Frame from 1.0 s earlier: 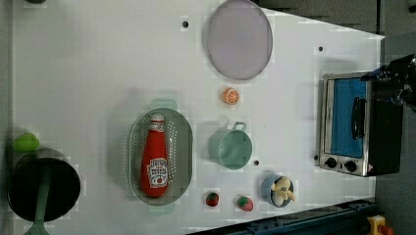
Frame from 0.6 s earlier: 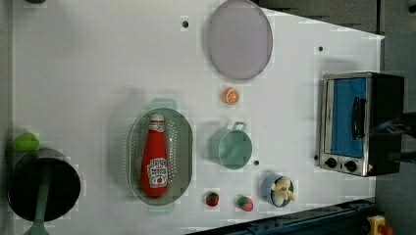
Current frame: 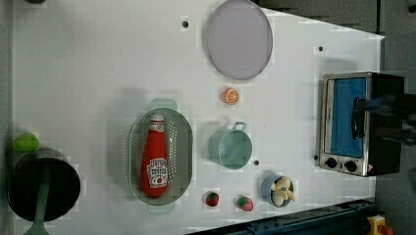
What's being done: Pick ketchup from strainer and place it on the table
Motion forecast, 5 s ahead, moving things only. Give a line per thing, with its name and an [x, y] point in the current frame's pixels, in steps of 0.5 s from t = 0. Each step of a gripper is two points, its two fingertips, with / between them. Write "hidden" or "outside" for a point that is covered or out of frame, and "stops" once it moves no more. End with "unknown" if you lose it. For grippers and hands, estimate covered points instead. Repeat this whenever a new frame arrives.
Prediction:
red plush ketchup bottle: [155, 158] [155, 158] [155, 158] [155, 158] [155, 158] [156, 159] [162, 163] [169, 167] [196, 146] [266, 108] [317, 99]
black robot gripper: [361, 106]/[374, 132] [230, 134]/[234, 137] [175, 161]/[179, 167] [154, 159]/[161, 162] [146, 158]/[160, 159] [141, 157]/[158, 158] [147, 160]/[164, 161] [153, 163]/[171, 164] [181, 140]/[196, 142] [253, 100]/[269, 105] [306, 92]/[321, 96]

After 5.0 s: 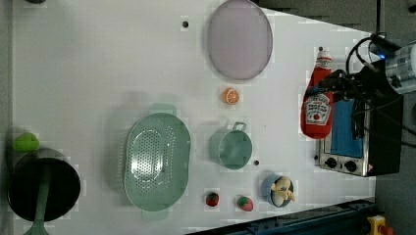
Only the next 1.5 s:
red plush ketchup bottle: [318, 98] [299, 106] [280, 115] [263, 122]
black robot gripper: [307, 92]/[322, 95] [294, 101]/[310, 106] [281, 110]/[299, 116] [270, 118]/[289, 125]

